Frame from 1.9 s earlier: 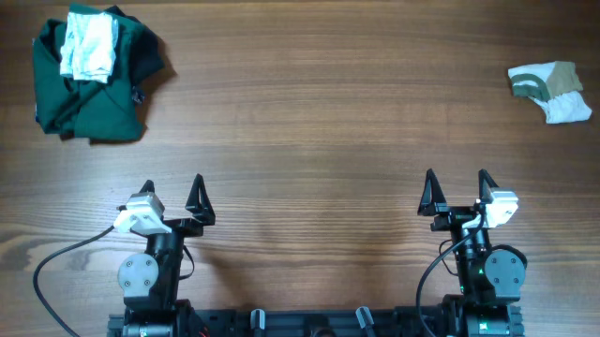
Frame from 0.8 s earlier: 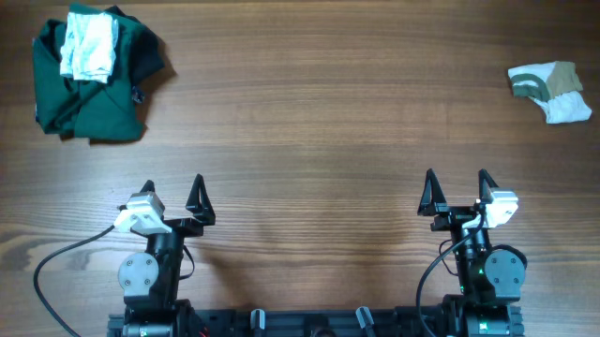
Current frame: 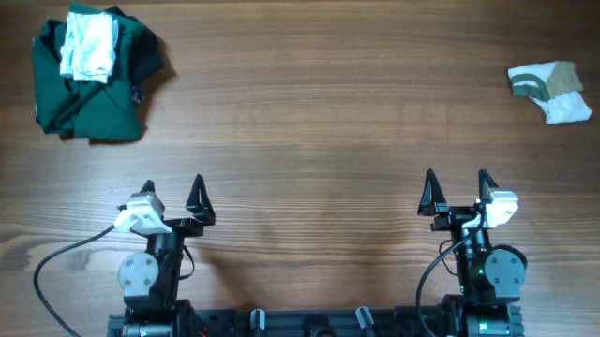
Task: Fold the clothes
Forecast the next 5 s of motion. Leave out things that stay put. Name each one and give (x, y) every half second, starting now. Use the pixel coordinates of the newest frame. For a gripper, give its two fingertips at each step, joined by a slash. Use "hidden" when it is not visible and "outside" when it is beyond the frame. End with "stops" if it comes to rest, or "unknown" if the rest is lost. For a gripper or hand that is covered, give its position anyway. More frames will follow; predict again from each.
white baby shirt with tan sleeves: (552, 91) (552, 91) (552, 91) (552, 91) (552, 91) (551, 90) (552, 92) (548, 96) (430, 83) (327, 98) (316, 125)
robot's right gripper: (432, 171)/(480, 171) (434, 170)/(475, 172) (471, 140)/(521, 148) (538, 55)/(583, 81) (535, 67)/(565, 95) (525, 79)/(549, 102) (541, 88)/(542, 88) (561, 51)/(561, 52) (470, 6)/(470, 6) (329, 32)/(329, 32) (356, 44)/(360, 45)

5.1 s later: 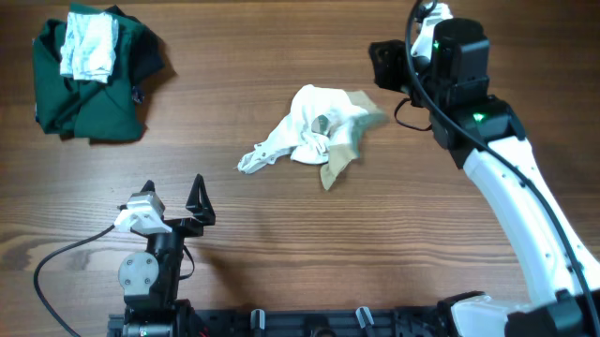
white baby shirt with tan sleeves: (319, 130) (319, 130) (319, 130) (319, 130) (319, 130) (319, 130) (319, 130) (319, 131) (321, 134) (323, 138) (331, 139)
robot's left gripper: (154, 181)/(198, 175) (154, 181)/(198, 175) (154, 181)/(198, 175) (157, 184)/(201, 177) (163, 190)/(205, 182) (163, 191)/(205, 182) (163, 191)/(205, 182) (164, 190)/(206, 182) (190, 180)/(230, 185) (223, 184)/(255, 204) (240, 187)/(263, 208)
robot's right gripper: (373, 48)/(381, 50) (382, 79)/(423, 88) (349, 135)/(380, 142) (339, 150)/(366, 172) (318, 157)/(344, 178) (321, 154)/(346, 176) (326, 161)/(339, 174) (336, 166)/(336, 166) (374, 136)/(374, 136) (386, 137)/(387, 138) (399, 124)/(399, 125)

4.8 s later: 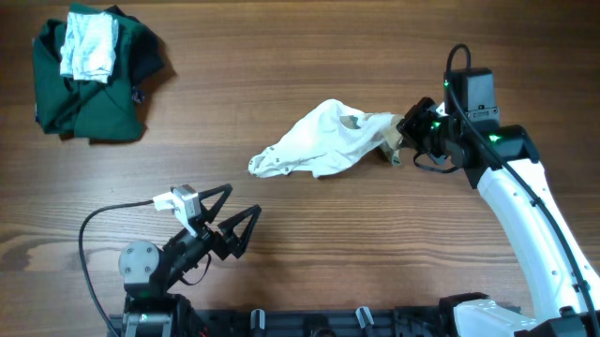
robot's left gripper: (232, 187)/(258, 206) (256, 201)/(271, 207) (280, 179)/(309, 171) (311, 175)/(335, 155) (329, 179)/(349, 151) (330, 184)/(345, 151) (325, 175)/(337, 142) (326, 166)/(333, 148) (329, 157)/(329, 157) (326, 162)/(331, 153) (327, 164)/(332, 154)
robot's right gripper: (402, 124)/(403, 125) (399, 124)/(399, 124) (399, 121)/(399, 122) (404, 110)/(404, 110) (398, 110)/(398, 111) stops

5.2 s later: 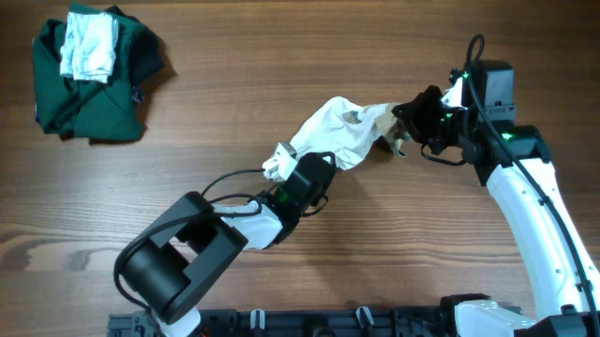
white baby shirt with tan sleeves: (340, 135) (342, 133) (345, 130) (348, 125) (344, 118) (340, 118) (342, 114) (344, 106) (346, 99) (364, 99) (392, 104)
robot's left gripper: (327, 165)/(332, 154) (335, 159)/(336, 157) (342, 147)/(342, 147) (310, 107)/(310, 107) (288, 101)/(288, 101) (280, 101)/(280, 101) (276, 98)/(276, 98) (268, 86)/(268, 86) (270, 73)/(270, 73) (274, 104)/(286, 102) (318, 123)/(342, 125)
robot's right gripper: (396, 111)/(396, 111) (396, 111)/(396, 111) (396, 111)/(396, 112) (403, 100)/(404, 101) (411, 85)/(412, 85) (422, 85)/(422, 85) (427, 80)/(427, 81) (432, 63)/(432, 63) (427, 57)/(428, 58) stops

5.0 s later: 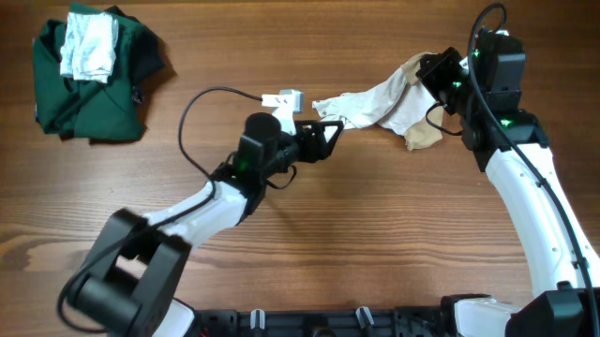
white baby shirt with tan sleeves: (392, 104) (392, 104) (381, 98) (381, 98) (381, 98) (379, 98) (373, 101) (370, 96) (361, 90) (352, 76) (345, 57)
robot's left gripper: (318, 123)/(342, 125) (347, 115)/(367, 115) (348, 127)/(369, 124) (351, 121)/(371, 117) (351, 124)/(369, 116) (358, 113)/(374, 105) (363, 108)/(363, 108) (339, 74)/(339, 74) (302, 64)/(302, 64) (299, 59)/(299, 59) (281, 29)/(281, 29)
robot's right gripper: (424, 60)/(424, 60) (417, 59)/(417, 60) (407, 50)/(407, 51) (405, 49)/(405, 50) (403, 48)/(403, 48) (401, 52)/(402, 52) (403, 54)/(404, 55) (415, 57)/(416, 57) (430, 51)/(431, 52) (433, 51)/(433, 51) (422, 29)/(422, 29)

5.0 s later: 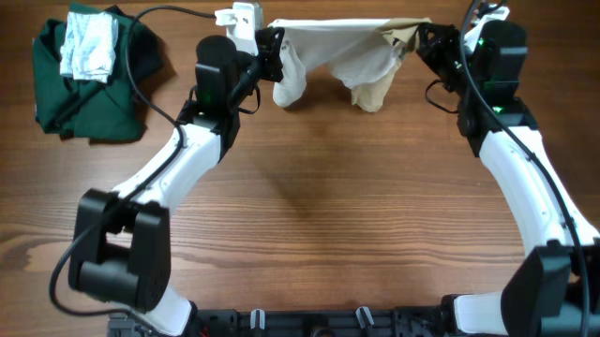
white baby shirt with tan sleeves: (345, 57) (351, 88) (300, 134) (300, 136) (300, 136) (300, 136) (300, 136) (305, 139) (326, 148) (353, 157) (371, 161)
robot's left gripper: (281, 29)/(281, 29) (288, 84)/(289, 84) (269, 133)/(299, 134) (244, 126)/(277, 126) (234, 130)/(262, 129) (234, 130)/(262, 129) (235, 129)/(262, 127) (235, 128)/(263, 127) (233, 128)/(263, 127) (231, 128)/(263, 126) (234, 133)/(275, 132)
robot's right gripper: (422, 29)/(422, 29) (422, 80)/(423, 81) (423, 116)/(431, 123) (360, 124)/(363, 126) (332, 156)/(332, 156) (321, 158)/(322, 158) (322, 159)/(324, 160) (336, 167)/(336, 167) (383, 187)/(384, 188) (437, 190)/(437, 191) (445, 173)/(483, 195)

